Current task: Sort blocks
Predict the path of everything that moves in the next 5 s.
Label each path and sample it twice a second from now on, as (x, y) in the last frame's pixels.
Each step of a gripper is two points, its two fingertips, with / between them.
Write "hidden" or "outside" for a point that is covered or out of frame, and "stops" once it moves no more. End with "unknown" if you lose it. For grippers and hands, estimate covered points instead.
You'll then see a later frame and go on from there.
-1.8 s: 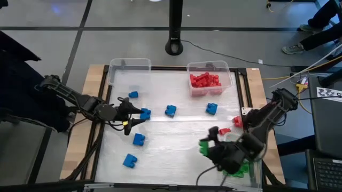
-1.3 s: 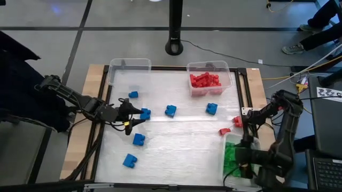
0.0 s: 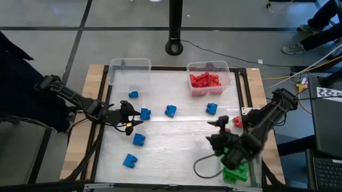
blue block: (170, 111) (170, 111) (170, 111) (170, 110) (170, 109) (168, 110) (167, 110) (167, 110) (167, 109) (162, 107) (158, 104)
robot's right gripper: (206, 137)/(208, 123) (187, 116)/(190, 104) (174, 113)/(169, 103) (175, 116)/(167, 108) (174, 113)/(168, 107) (171, 116)/(166, 109) (168, 115)/(164, 107) (169, 116)/(163, 105) (168, 114)/(164, 104) (166, 115)/(163, 107) (159, 108)/(157, 102)

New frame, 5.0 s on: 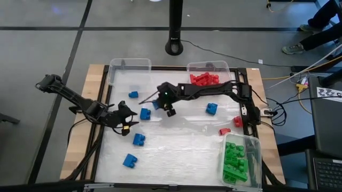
blue block: (158, 104) (138, 100) stops
blue block: (145, 114) (144, 117) (144, 117) (144, 117) (143, 118) (144, 119) (143, 113) (142, 83) (138, 79) (133, 83) (133, 83)
robot's right gripper: (159, 108)/(157, 102) (145, 93)/(144, 89) (152, 114)/(147, 104) (144, 121)/(143, 108) (141, 123)/(142, 110) (141, 123)/(142, 113) (142, 120)/(141, 110) (137, 88)/(139, 76) (137, 77)/(140, 64) (140, 100)/(138, 85) (147, 135)/(141, 122)

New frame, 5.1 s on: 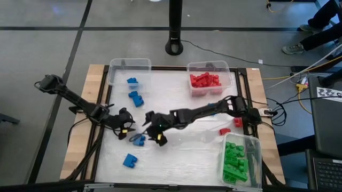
blue block: (139, 140) (139, 140) (139, 140) (140, 140) (140, 140) (140, 133) (138, 121) (141, 95) (143, 74) (141, 78) (141, 78)
robot's left gripper: (136, 122)/(136, 129) (131, 133)/(130, 140) (134, 135)/(133, 142) (136, 136)/(135, 144) (137, 137)/(136, 145) (137, 137)/(135, 144) (133, 132)/(132, 139) (134, 128)/(134, 136) (136, 123)/(136, 130) (139, 111)/(141, 118) (135, 96)/(139, 102)
robot's right gripper: (148, 139)/(142, 126) (137, 148)/(136, 134) (134, 146)/(136, 132) (136, 146)/(138, 133) (137, 144)/(139, 133) (137, 144)/(138, 133) (137, 126)/(137, 115) (137, 92)/(137, 81) (139, 80)/(140, 68) (149, 85)/(147, 72) (157, 108)/(153, 97)

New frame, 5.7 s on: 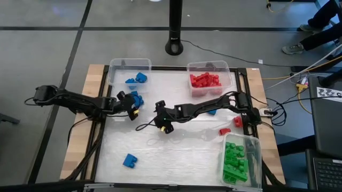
blue block: (138, 101) (142, 109) (143, 120) (142, 120) (143, 121) (143, 120) (142, 120) (141, 118) (142, 107) (145, 81) (143, 71)
robot's left gripper: (135, 100)/(139, 106) (139, 108)/(141, 115) (140, 120)/(140, 126) (137, 119)/(137, 126) (136, 119)/(137, 125) stops
robot's right gripper: (158, 123)/(154, 112) (158, 123)/(154, 112) (158, 123)/(154, 112) (148, 126)/(145, 114) (141, 125)/(140, 113) (141, 124)/(139, 113) (138, 125)/(137, 113) (138, 124)/(137, 114) (141, 118)/(138, 108) (141, 80)/(143, 69) (140, 74)/(143, 63)

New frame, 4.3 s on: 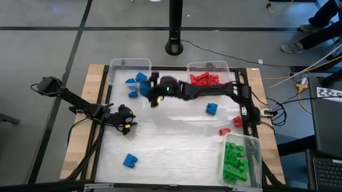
blue block: (145, 89) (146, 70) (138, 72) (131, 74) stops
blue block: (212, 109) (212, 109) (212, 109) (212, 109) (212, 109) hidden hidden hidden hidden (194, 116) (193, 116)
robot's right gripper: (140, 94)/(140, 83) (140, 74)/(143, 63) (140, 75)/(143, 62) (151, 90)/(150, 76) (193, 110)/(194, 97) (213, 121)/(215, 109) (211, 121)/(213, 110) (195, 128)/(196, 117) (190, 123)/(192, 111) (189, 121)/(193, 111) (191, 121)/(195, 110)

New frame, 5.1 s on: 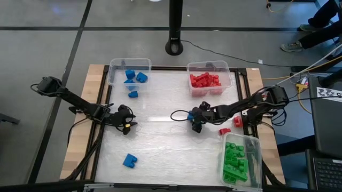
blue block: (193, 116) (192, 117) (180, 112) (155, 96) (143, 82) (138, 78) stops
small blue block: (133, 94) (133, 94) (133, 94) (133, 94) (133, 94) (133, 94) (133, 94) (133, 94) (133, 94) (133, 94) (137, 101)
robot's left gripper: (136, 117)/(137, 123) (136, 117)/(138, 123) (136, 117)/(138, 123) (136, 117)/(138, 123) (136, 117)/(138, 123) (136, 117)/(138, 124) (131, 101)/(136, 106) (132, 97)/(138, 101) (131, 92)/(135, 93) stops
robot's right gripper: (191, 122)/(195, 112) (189, 121)/(193, 112) (178, 120)/(180, 110) (152, 100)/(153, 88) (136, 77)/(139, 65) (142, 90)/(142, 75) (171, 105)/(170, 92) (177, 112)/(178, 99) stops

